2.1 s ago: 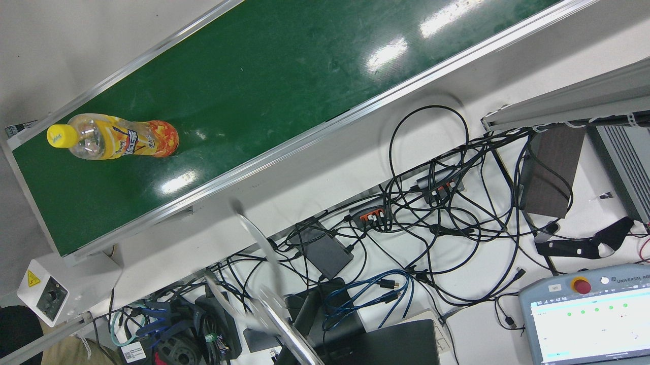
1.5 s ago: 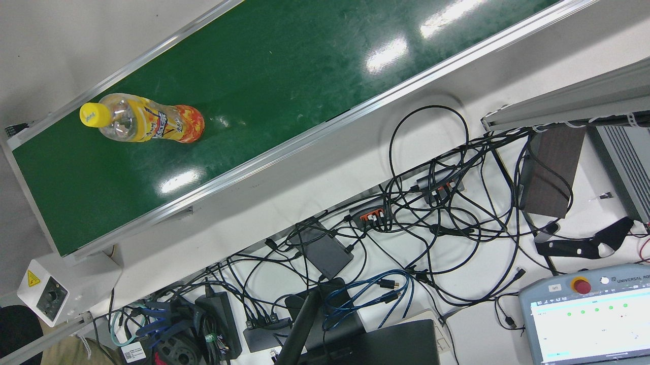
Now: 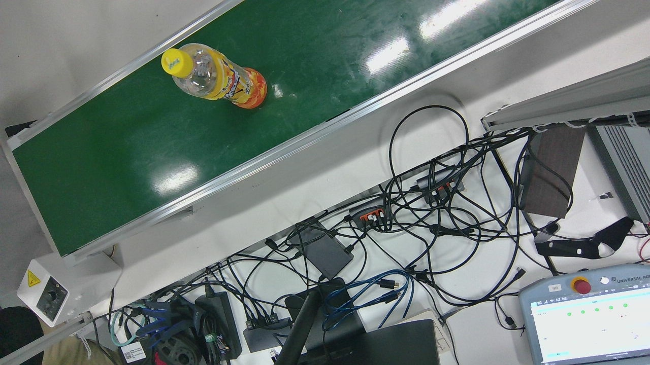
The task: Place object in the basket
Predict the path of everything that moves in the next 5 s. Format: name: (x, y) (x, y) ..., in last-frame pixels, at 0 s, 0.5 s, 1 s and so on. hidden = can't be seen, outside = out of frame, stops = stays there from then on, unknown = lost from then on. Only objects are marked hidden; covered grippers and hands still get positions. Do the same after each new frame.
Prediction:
plastic bottle with yellow cap: (215, 76) (244, 60) (274, 43) (303, 28) (333, 15) (365, 9) (387, 4) hidden hidden hidden hidden

